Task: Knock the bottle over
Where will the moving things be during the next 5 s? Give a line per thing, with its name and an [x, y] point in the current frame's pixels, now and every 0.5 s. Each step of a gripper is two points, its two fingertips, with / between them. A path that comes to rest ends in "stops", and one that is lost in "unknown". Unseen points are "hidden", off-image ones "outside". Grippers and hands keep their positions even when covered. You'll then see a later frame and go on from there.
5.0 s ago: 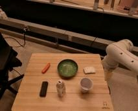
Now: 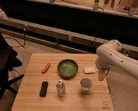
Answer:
robot's right gripper: [100, 80]/[97, 65] [100, 80]/[96, 65] [99, 80]/[95, 65] [99, 80]/[95, 64] [98, 79]/[94, 64] [98, 79]/[94, 64] [97, 78]/[94, 65] [87, 73]/[85, 70] [77, 73]/[76, 72] [74, 78]/[73, 77] [72, 82]/[72, 82]

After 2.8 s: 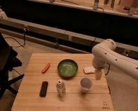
robot's right gripper: [97, 79]/[94, 64] [93, 75]/[91, 68] [79, 72]/[79, 71] [74, 76]/[74, 75] [73, 81]/[72, 80] [72, 82]/[72, 81] [71, 83]/[71, 82] [71, 83]/[70, 82] [69, 83]/[69, 82] [69, 83]/[68, 82] [68, 83]/[67, 83]

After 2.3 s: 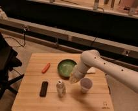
clear plastic bottle: [61, 89] [61, 89] [60, 89] [60, 89] [60, 89] [60, 89] [59, 90] [59, 90] stops
robot's right gripper: [72, 83]/[71, 82] [72, 82]/[71, 81] [71, 83]/[70, 82] [70, 83]/[70, 82] [69, 83]/[69, 82] [68, 83]/[68, 82] [67, 84]/[66, 83] [67, 85]/[66, 84] [66, 86]/[65, 85] [66, 86]/[65, 85] [65, 87]/[64, 86]

